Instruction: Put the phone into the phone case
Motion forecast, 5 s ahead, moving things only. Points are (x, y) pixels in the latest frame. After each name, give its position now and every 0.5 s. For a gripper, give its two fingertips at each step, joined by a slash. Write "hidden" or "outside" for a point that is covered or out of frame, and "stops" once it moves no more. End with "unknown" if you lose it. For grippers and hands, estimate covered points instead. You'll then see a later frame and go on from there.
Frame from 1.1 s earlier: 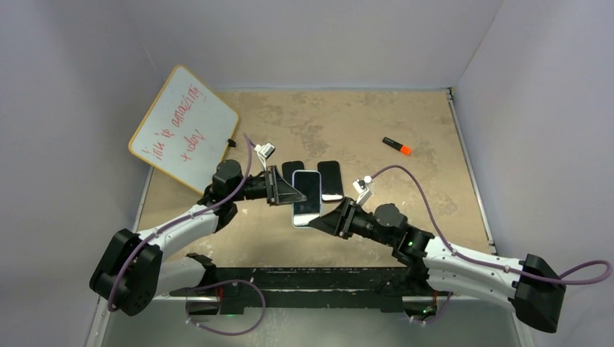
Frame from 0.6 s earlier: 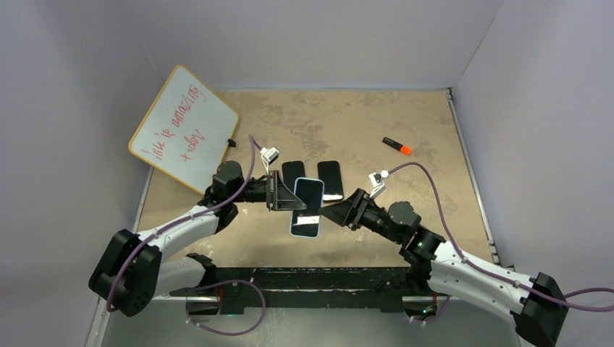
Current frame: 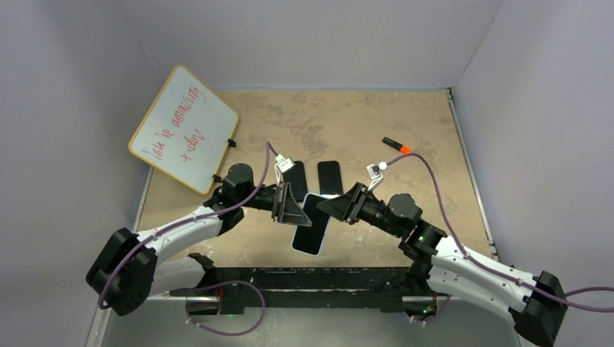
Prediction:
phone in light blue case: (312, 224) (313, 221) (312, 216) (313, 209) (312, 207) (311, 206) (332, 199) (360, 183) (366, 178) (369, 177) (371, 179)
robot's left gripper: (312, 222)/(312, 223) (312, 218)/(312, 218) (312, 218)/(313, 218) (313, 206)/(314, 206) (309, 206)/(310, 207) (308, 203)/(309, 204) (291, 200)/(305, 206) (279, 200)/(298, 209) (279, 200)/(298, 209) (280, 200)/(300, 207) (278, 196)/(299, 203)
robot's right gripper: (317, 204)/(321, 204) (318, 200)/(321, 199) (317, 203)/(322, 201) (315, 208)/(317, 208) (314, 209)/(315, 209) (315, 211)/(315, 211) (336, 206)/(337, 206) (364, 186)/(365, 186) (369, 177)/(369, 177) (364, 178)/(373, 180) (366, 169)/(390, 174)

